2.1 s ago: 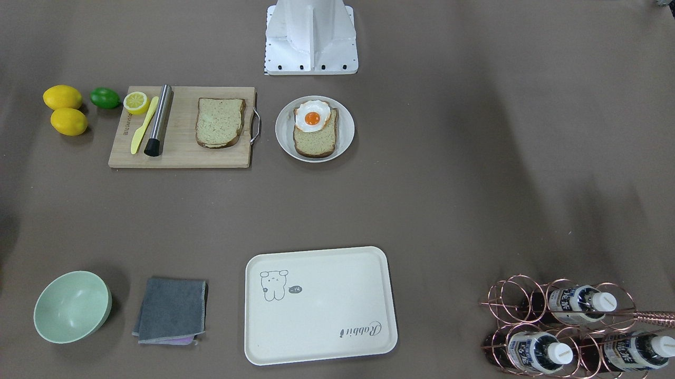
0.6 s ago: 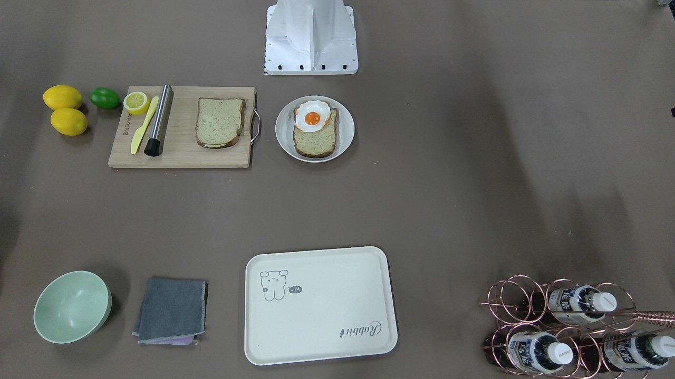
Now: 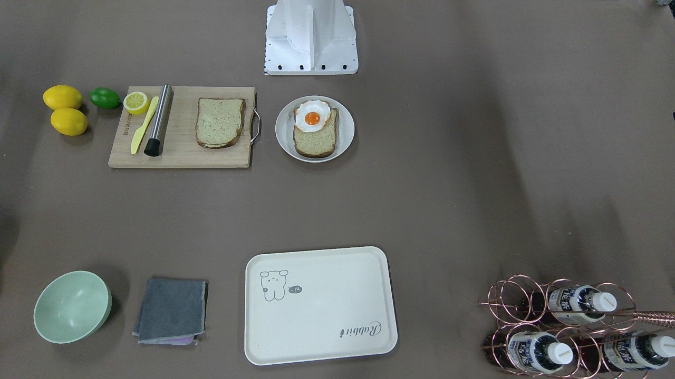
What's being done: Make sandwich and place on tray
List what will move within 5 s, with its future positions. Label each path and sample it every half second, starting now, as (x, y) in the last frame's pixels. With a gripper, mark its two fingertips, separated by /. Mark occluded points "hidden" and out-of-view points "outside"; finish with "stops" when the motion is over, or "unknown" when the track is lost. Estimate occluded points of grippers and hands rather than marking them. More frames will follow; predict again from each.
robot's left gripper: outside outside/(674, 118) outside/(672, 120) outside/(674, 123) outside outside outside/(673, 143) (641, 179)/(599, 153) (548, 167)/(509, 146) (495, 164)/(459, 146) (486, 165)/(450, 147)
robot's right gripper: outside outside outside outside outside outside outside outside (80, 146)/(43, 156) (166, 132)/(134, 137) (208, 129)/(180, 133)

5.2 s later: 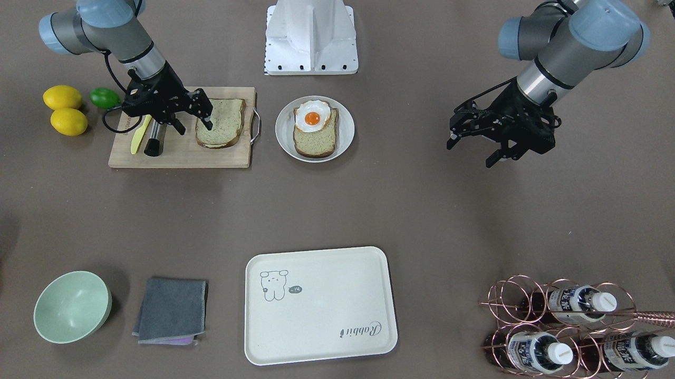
plain bread slice: (219, 122) (219, 122) (220, 122) (220, 122) (242, 119) (283, 115) (311, 115) (315, 117) (314, 120) stops
robot's right gripper: (210, 129)/(185, 133) (208, 129)/(192, 131) (209, 128)/(196, 130) (202, 130)/(198, 131) (219, 125)/(216, 126) (270, 114)/(268, 115) (298, 115)/(296, 115) (297, 121)/(295, 122) (297, 125)/(295, 125) (301, 130)/(298, 131) (306, 129)/(281, 134)

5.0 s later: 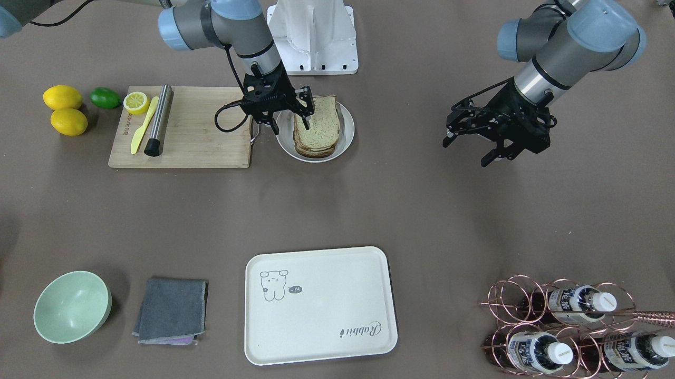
plain bread slice: (317, 123) (317, 123) (316, 123) (315, 123) (315, 123) (315, 123) (315, 123) (314, 123) (314, 122) (314, 126) (317, 143)
white round plate: (314, 128) (314, 128) (314, 128) (314, 128) (314, 128) (314, 128) (314, 128) (313, 128) (313, 128) (313, 132) (317, 149)
bread slice with egg topping: (315, 133) (315, 133) (315, 133) (315, 133) (315, 133) (315, 133) (315, 133) (314, 132) (314, 132) (315, 135) (318, 152)
robot's left gripper: (481, 164)/(446, 146) (451, 155)/(416, 139) (401, 143)/(367, 129) (374, 132)/(342, 120) (371, 132)/(338, 120) (373, 135)/(342, 125) (365, 141)/(344, 134) (358, 140)/(347, 136) (355, 137)/(344, 133) (350, 135)/(349, 135) (358, 149)/(357, 149)
robot's right gripper: (306, 129)/(280, 134) (259, 147)/(221, 150) (152, 167)/(110, 172) outside outside outside stops

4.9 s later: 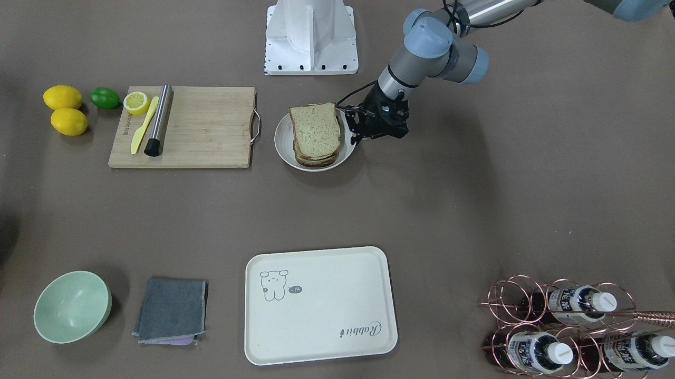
plain bread slice: (315, 132) (320, 171) (320, 210) (317, 248) (314, 286) (314, 303) stops
white round plate: (315, 138) (320, 177) (322, 216) (319, 254) (317, 293) (316, 309) stops
bread slice with egg topping: (316, 141) (321, 181) (322, 220) (320, 257) (318, 295) (317, 311) stops
robot's left gripper: (354, 143)/(353, 142) (363, 173)/(362, 173) (368, 230)/(367, 229) (363, 276)/(362, 276) (364, 298)/(363, 298) (372, 305)/(353, 305) (395, 277)/(356, 272) (424, 200)/(387, 192) (514, 153)/(475, 143) (674, 147)/(624, 135) outside

